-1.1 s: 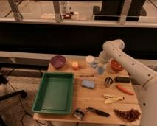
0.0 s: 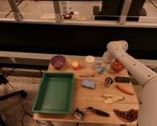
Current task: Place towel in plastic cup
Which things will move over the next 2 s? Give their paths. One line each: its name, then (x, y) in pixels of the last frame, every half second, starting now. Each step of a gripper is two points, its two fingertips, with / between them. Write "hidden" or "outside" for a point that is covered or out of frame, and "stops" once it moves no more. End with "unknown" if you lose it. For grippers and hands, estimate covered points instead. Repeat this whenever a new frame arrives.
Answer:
robot's right gripper: (102, 65)/(101, 64) (103, 66)/(102, 64) (104, 66)/(103, 64) (102, 68)/(100, 60) (102, 70)/(99, 57)

